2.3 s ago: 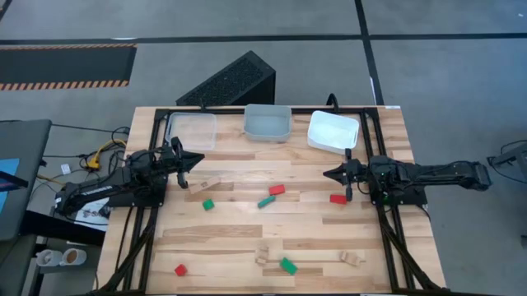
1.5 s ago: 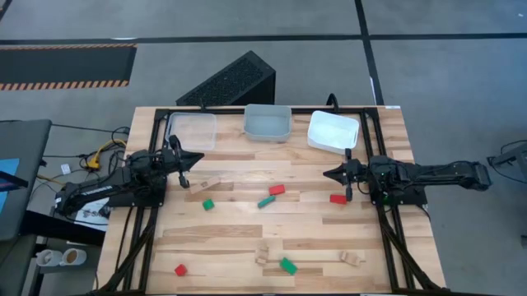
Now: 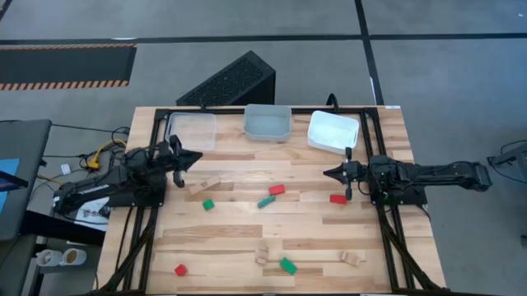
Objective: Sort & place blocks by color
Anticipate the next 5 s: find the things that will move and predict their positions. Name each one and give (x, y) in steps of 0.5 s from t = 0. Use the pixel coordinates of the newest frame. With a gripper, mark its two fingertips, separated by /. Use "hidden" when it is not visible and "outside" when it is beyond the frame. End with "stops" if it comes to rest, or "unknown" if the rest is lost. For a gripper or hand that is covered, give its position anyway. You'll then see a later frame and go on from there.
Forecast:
long wooden block: (204, 185) (204, 185) (204, 185) (204, 185) (206, 180) (206, 165) (195, 134) stops
robot's left gripper: (203, 154)/(203, 154) (212, 159)/(213, 167) (208, 169)/(211, 177) (204, 175)/(209, 186) (203, 178)/(208, 188) (209, 154)/(211, 158) (191, 128)/(194, 131) (192, 129)/(195, 132) (193, 129)/(198, 135) (191, 123)/(199, 131) (212, 144)/(215, 154)

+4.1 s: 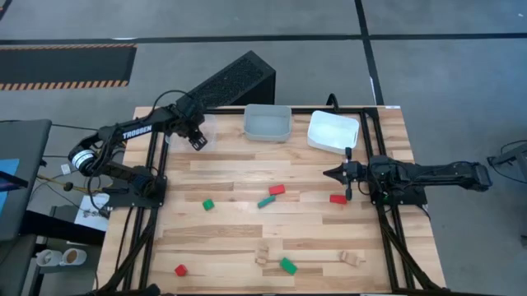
robot's left gripper: (192, 129)/(198, 136) (197, 122)/(205, 130) (212, 151)/(216, 162) (215, 181)/(217, 192) (215, 196)/(218, 206) (236, 188)/(237, 201) (240, 192)/(239, 206) (220, 173)/(220, 186) (215, 172)/(214, 186) (216, 171)/(216, 185) (218, 168)/(219, 182)
robot's right gripper: (323, 174)/(323, 173) (323, 174)/(323, 172) (323, 174)/(323, 172) (323, 174)/(323, 173) (323, 174)/(323, 173) (323, 174)/(323, 172) (323, 174)/(323, 173) (323, 171)/(323, 170) (326, 161)/(326, 160) (319, 169)/(319, 164) (305, 180)/(306, 171)

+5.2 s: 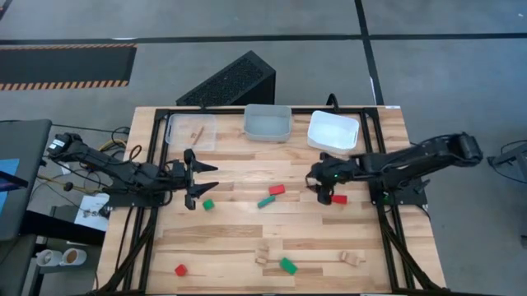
red block: (338, 199) (338, 199) (338, 199) (337, 198) (331, 197) (323, 197) (323, 198) (322, 198) hidden hidden hidden
robot's right gripper: (307, 188)/(308, 177) (319, 198)/(320, 188) (341, 202)/(344, 192) (341, 204)/(343, 194) (337, 199)/(337, 198) (335, 198)/(336, 194) (329, 199)/(329, 186) (324, 207)/(323, 195) (318, 181)/(319, 176) (330, 132)/(333, 128) (326, 133)/(335, 125)

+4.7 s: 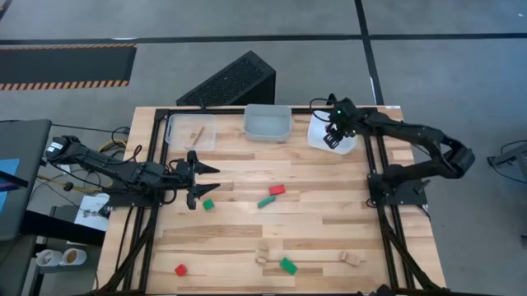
robot's left gripper: (220, 171)/(220, 184) (220, 171)/(220, 183) (219, 166)/(220, 178) (218, 165)/(220, 177) (219, 167)/(220, 178) (211, 165)/(211, 177) (212, 167)/(212, 179) (220, 171)/(221, 182) (215, 166)/(216, 178) (213, 167)/(214, 179) (209, 175)/(210, 187)
robot's right gripper: (330, 133)/(338, 127) (318, 129)/(326, 120) (284, 155)/(287, 142) (270, 181)/(270, 167) (269, 183)/(269, 169) (268, 183)/(269, 169) (268, 184)/(268, 170) (273, 202)/(272, 188) (264, 206)/(262, 192) (261, 207)/(258, 194) (261, 208)/(258, 194)

